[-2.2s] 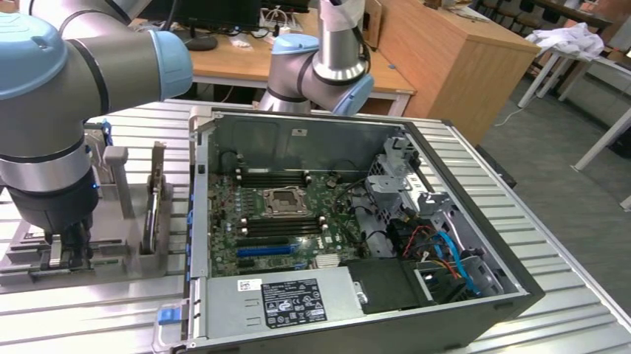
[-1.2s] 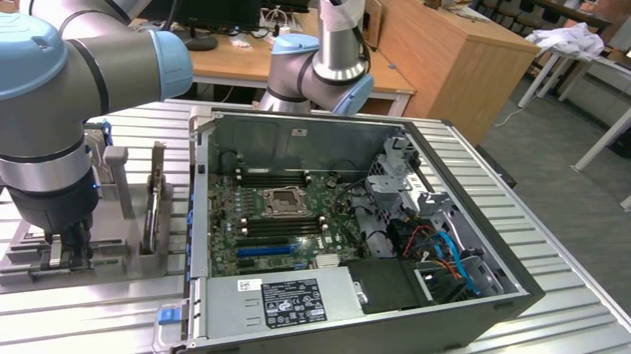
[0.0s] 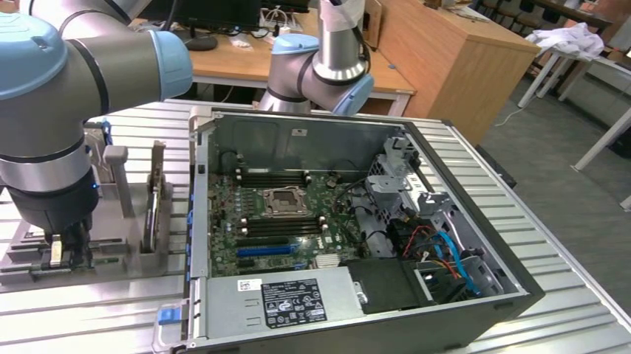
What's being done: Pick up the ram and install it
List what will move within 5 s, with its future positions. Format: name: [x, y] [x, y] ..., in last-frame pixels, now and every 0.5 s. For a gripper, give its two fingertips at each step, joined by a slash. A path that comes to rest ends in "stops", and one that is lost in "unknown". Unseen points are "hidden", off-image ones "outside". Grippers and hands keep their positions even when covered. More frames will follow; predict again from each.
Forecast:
green RAM stick: [59, 267] [59, 267] [59, 267] [58, 267] [57, 264] [56, 259] [54, 253] [51, 245] [48, 235] [44, 223] [40, 212]
gripper: [81, 262]/[81, 264] [81, 262]/[81, 264] [81, 262]/[81, 264] [81, 262]/[81, 263] [80, 259]/[80, 260] [79, 255]/[78, 256] [76, 249]/[76, 250] [73, 240]/[73, 241] [69, 229]/[68, 231] [64, 218]/[64, 219] [60, 206]/[59, 207]

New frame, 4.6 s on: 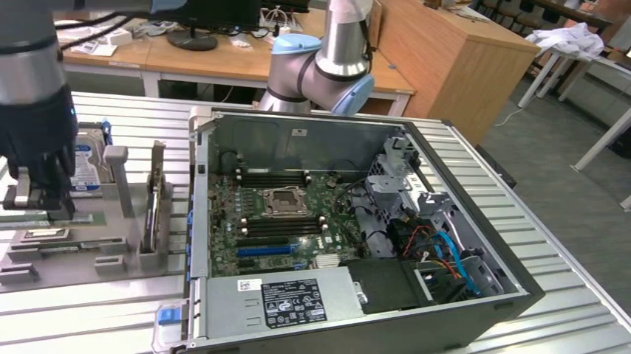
green RAM stick: [43, 220] [39, 210] [35, 200] [32, 191] [28, 184] [25, 177] [22, 172] [21, 169] [21, 169] [25, 169] [30, 168]
gripper: [63, 215]/[63, 216] [59, 204]/[59, 205] [55, 194]/[55, 195] [52, 185]/[51, 187] [49, 177]/[48, 178] [46, 169]/[45, 170] [43, 163]/[43, 164] [42, 161]/[42, 162] [43, 161]/[42, 162] [46, 161]/[46, 162] [52, 161]/[52, 162]

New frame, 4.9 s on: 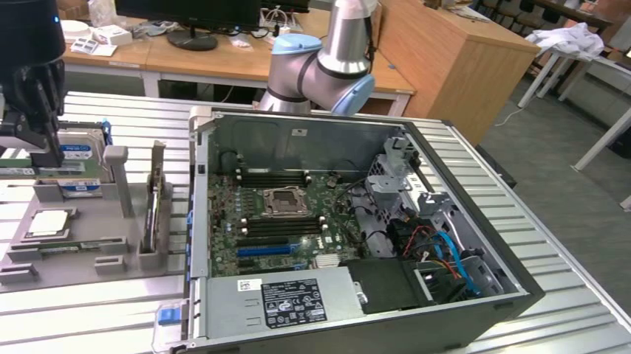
green RAM stick: [29, 168] [36, 169] [44, 169] [52, 169] [60, 169] [68, 169] [78, 169] [88, 170] [98, 170] [108, 170] [119, 170]
gripper: [51, 161]/[51, 162] [59, 161]/[59, 162] [67, 161]/[67, 162] [77, 161]/[76, 162] [86, 162]/[85, 163] [95, 162]/[95, 163] [104, 162]/[104, 163] [115, 162]/[114, 163] [125, 162]/[125, 163] [136, 163]/[136, 164] [146, 163]/[146, 164]

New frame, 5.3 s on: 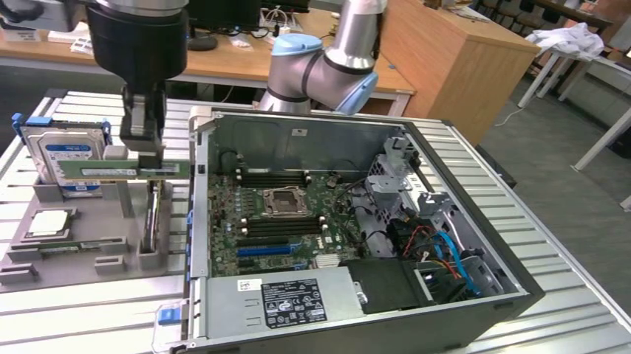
green RAM stick: [125, 170] [135, 170] [145, 170] [154, 170] [164, 170] [173, 171] [182, 171] [191, 171] [200, 171] [208, 171] [218, 171]
gripper: [151, 163]/[151, 164] [161, 163]/[160, 164] [170, 163]/[170, 164] [180, 163]/[180, 164] [189, 164]/[189, 165] [198, 164]/[198, 165] [206, 164]/[206, 165] [214, 164]/[214, 165] [223, 164]/[223, 165] [231, 165]/[231, 165] [240, 165]/[240, 166]

